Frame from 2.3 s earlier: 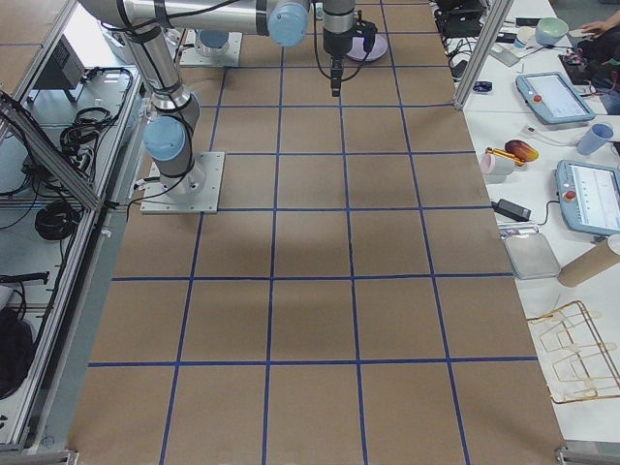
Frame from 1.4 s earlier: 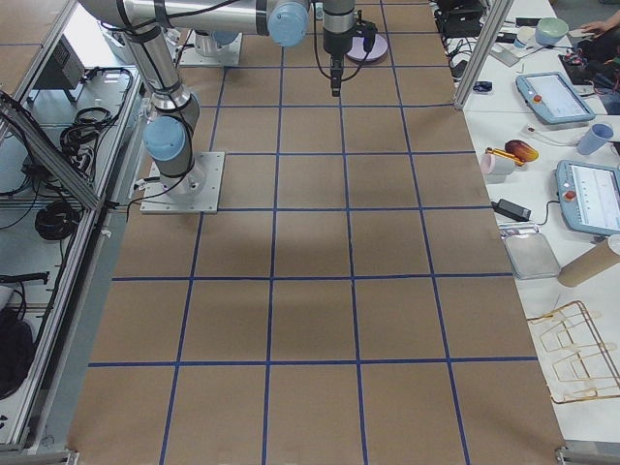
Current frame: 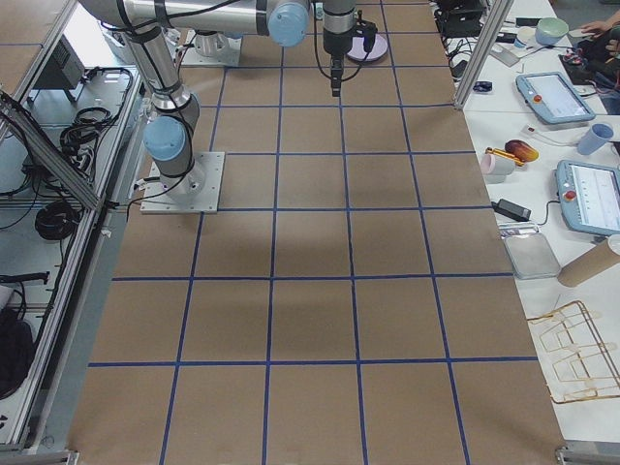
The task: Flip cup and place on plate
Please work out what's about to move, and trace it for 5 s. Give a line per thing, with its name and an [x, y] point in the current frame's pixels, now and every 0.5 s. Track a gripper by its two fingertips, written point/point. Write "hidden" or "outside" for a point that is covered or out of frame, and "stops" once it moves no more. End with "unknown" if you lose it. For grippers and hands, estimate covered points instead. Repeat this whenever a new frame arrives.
robot's left gripper: outside outside outside outside outside [310, 3]/outside [309, 5]/outside [309, 8]/outside [310, 10]/outside stops

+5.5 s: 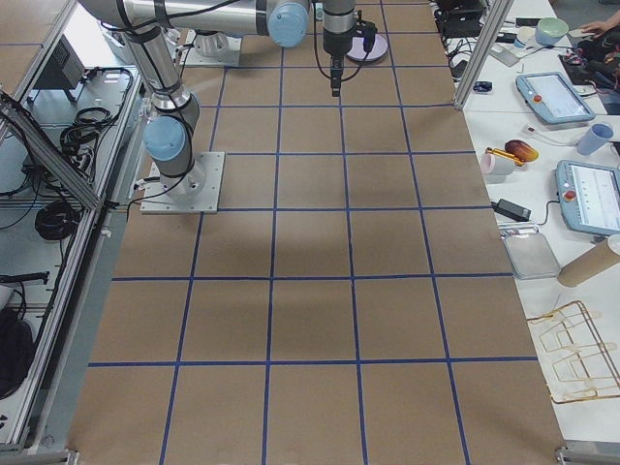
robot's left gripper: [314, 13]/[312, 5] [314, 11]/[313, 7] [315, 8]/[314, 6] [316, 5]/[316, 4] [318, 1]/[318, 0] outside outside outside outside outside [348, 1]/[348, 1]

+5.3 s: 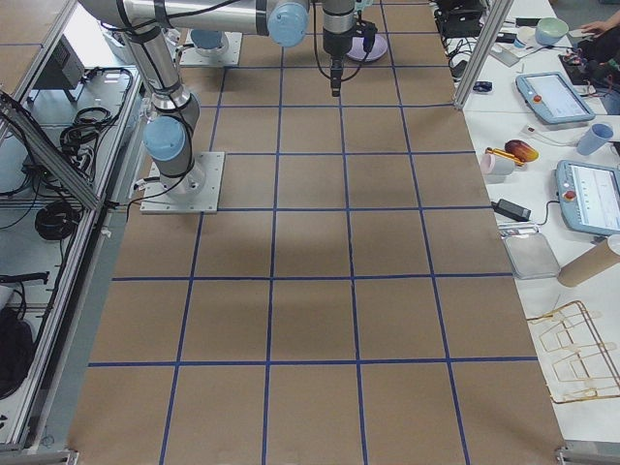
light blue cup: [362, 2] [368, 7] [366, 16] [363, 25] [360, 34] [359, 37] [359, 40] stops
robot's left gripper: [352, 5]/[352, 6] [356, 13]/[355, 14] [354, 25]/[354, 27] [355, 33]/[354, 35] [355, 40]/[354, 41] [355, 42]/[354, 44] [354, 46]/[354, 47] [354, 47]/[353, 49] [355, 42]/[351, 52] [357, 34]/[352, 49] [358, 24]/[354, 39]

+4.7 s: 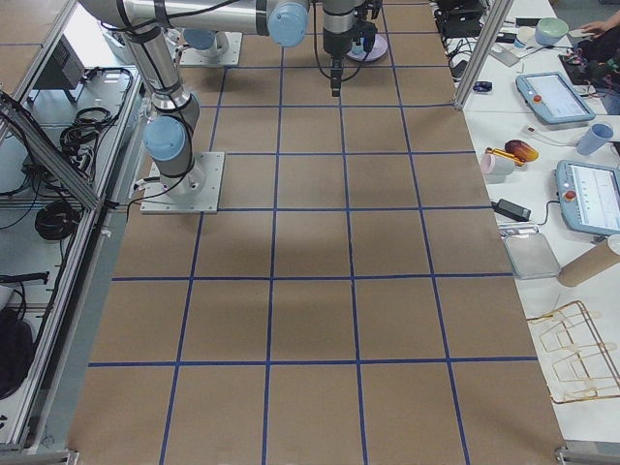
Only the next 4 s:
robot's left gripper: [357, 31]/[353, 46] [358, 20]/[355, 35] outside/[351, 14] outside outside outside stops

